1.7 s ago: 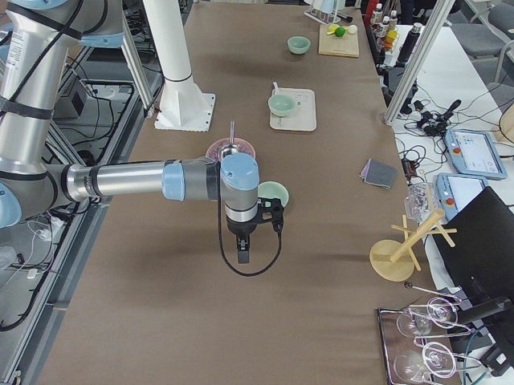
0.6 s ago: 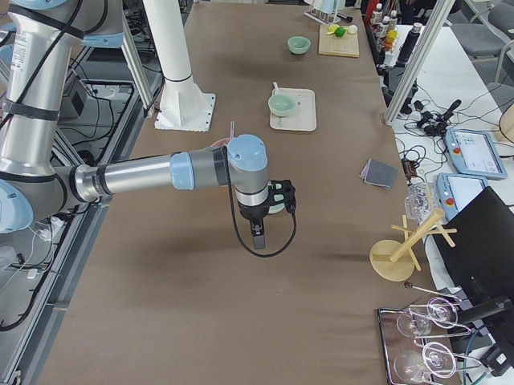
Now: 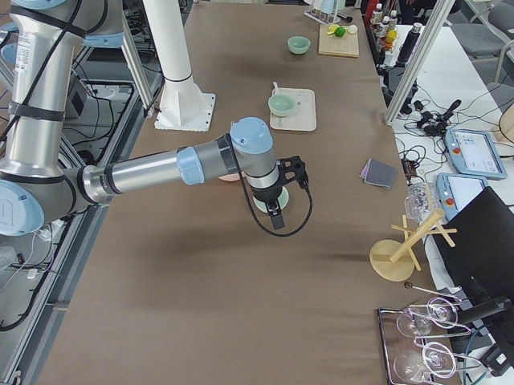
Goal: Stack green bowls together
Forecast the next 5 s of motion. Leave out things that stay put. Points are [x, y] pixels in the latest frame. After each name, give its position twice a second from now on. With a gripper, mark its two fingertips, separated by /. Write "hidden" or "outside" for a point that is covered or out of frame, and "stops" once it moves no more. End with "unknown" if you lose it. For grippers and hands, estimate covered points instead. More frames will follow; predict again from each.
robot's left gripper: outside outside outside/[301, 1] [308, 13]/[303, 19] [306, 23]/[303, 28] [303, 32]/[300, 36] [302, 35]/[299, 38] [301, 37]/[299, 39] [300, 37]/[299, 39] [301, 38]/[301, 38] [306, 35]/[306, 35]
robot's right gripper: [271, 202]/[279, 227] [276, 191]/[286, 215] [279, 168]/[289, 191] [284, 160]/[288, 180] [285, 170]/[288, 189] stops

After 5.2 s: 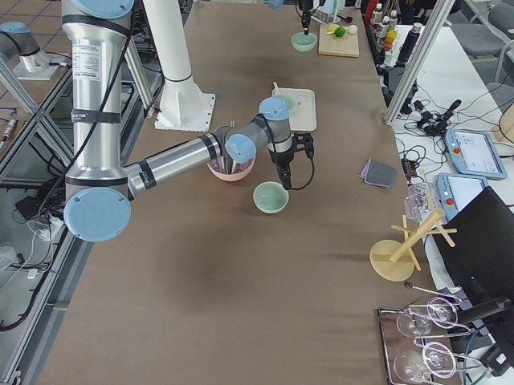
light green bowl: [304, 42] [296, 60] [286, 81] [282, 94] [281, 98] [282, 101] stops
robot's left gripper: [305, 34]/[305, 35] [296, 52]/[296, 52] [284, 73]/[284, 73] [279, 85]/[279, 86] [278, 89]/[278, 89] [279, 92]/[279, 92] stops

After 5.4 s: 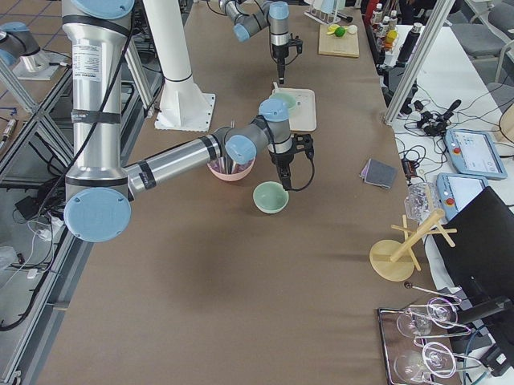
light green bowl: [271, 197] [271, 197] [271, 197] [271, 197] [271, 197] [274, 191] [280, 176] [287, 162] [287, 141] [284, 117] [282, 94]
robot's left gripper: [280, 76]/[279, 84] [289, 51]/[287, 60] [303, 15]/[296, 23] [297, 3]/[290, 9] [293, 3]/[286, 9] [292, 2]/[286, 9] [292, 3]/[286, 9] [292, 3]/[285, 10] [291, 3]/[284, 10] [288, 4]/[282, 10] [282, 2]/[277, 7]
robot's right gripper: [285, 170]/[288, 189] [285, 174]/[288, 193] [282, 182]/[286, 201] [279, 200]/[283, 220] [273, 201]/[275, 219] [270, 203]/[271, 218] [271, 208]/[271, 209] [282, 184]/[282, 185] [297, 140]/[297, 141] [284, 115]/[284, 116] [280, 104]/[279, 104]

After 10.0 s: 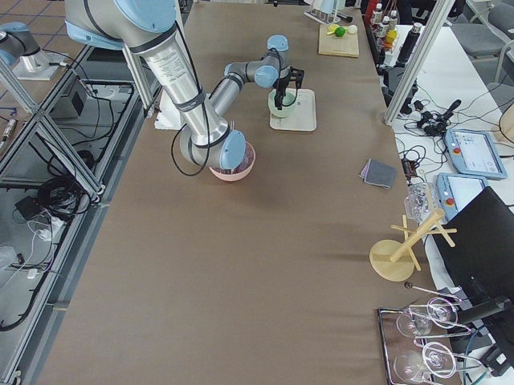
robot's left gripper: outside/[274, 5] outside/[274, 3] outside outside stops
robot's right gripper: [283, 97]/[280, 109] [290, 98]/[287, 112] [298, 120]/[296, 137] [293, 152]/[290, 171] [279, 206]/[277, 229] [254, 241]/[251, 268] [245, 245]/[241, 272] [242, 244]/[239, 272] stops

